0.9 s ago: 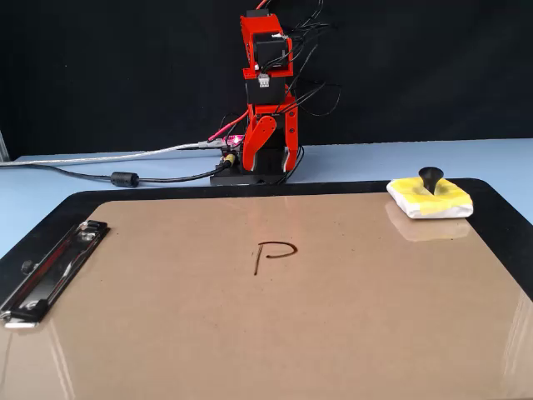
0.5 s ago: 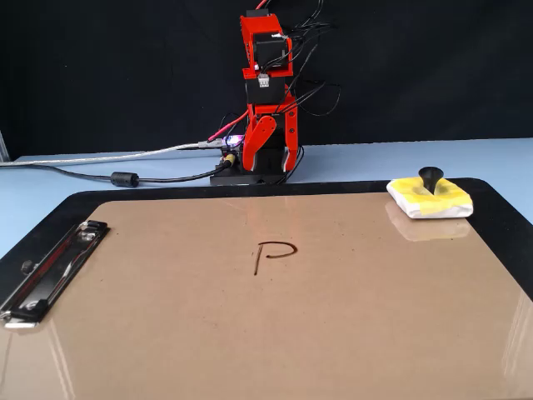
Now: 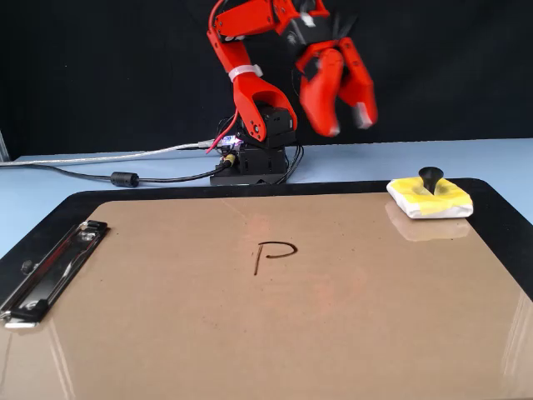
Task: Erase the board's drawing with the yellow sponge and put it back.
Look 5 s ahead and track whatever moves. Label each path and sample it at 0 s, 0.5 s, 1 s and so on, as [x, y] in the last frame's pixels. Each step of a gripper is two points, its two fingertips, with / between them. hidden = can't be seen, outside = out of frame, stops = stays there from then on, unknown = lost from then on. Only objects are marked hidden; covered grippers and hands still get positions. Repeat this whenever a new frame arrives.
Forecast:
yellow sponge with black knob: [430, 197] [430, 197] [430, 197] [393, 195] [330, 191] [267, 187] [253, 224] [257, 235] [258, 229] [274, 217] [281, 221]
red robot gripper: [333, 134]/[365, 127] [391, 168]/[414, 153] [425, 191]/[443, 175] [391, 195]/[409, 182] [322, 190]/[342, 183] [252, 185]/[275, 184] [237, 227]/[257, 227] [244, 236]/[260, 236] [252, 230]/[267, 229] [271, 218]/[285, 218] [278, 223]/[293, 222]

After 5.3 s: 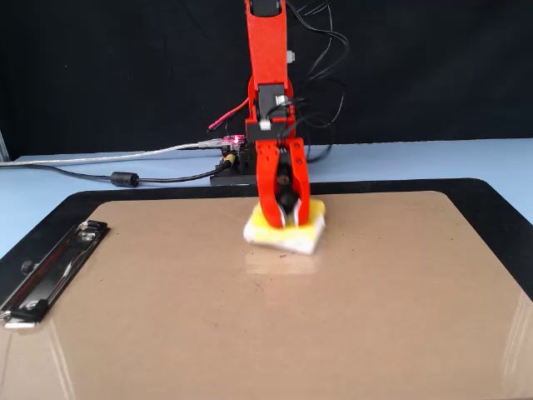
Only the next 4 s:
yellow sponge with black knob: [285, 223] [275, 222] [338, 214] [396, 204] [431, 190] [426, 198] stops
red robot gripper: [282, 226]/[297, 225] [270, 225]/[284, 224] [339, 216]/[354, 210] [405, 204]/[419, 194] [448, 187]/[460, 175] [411, 179]/[433, 162] [266, 143]/[302, 140] [242, 178]/[276, 178] [242, 178]/[276, 178]

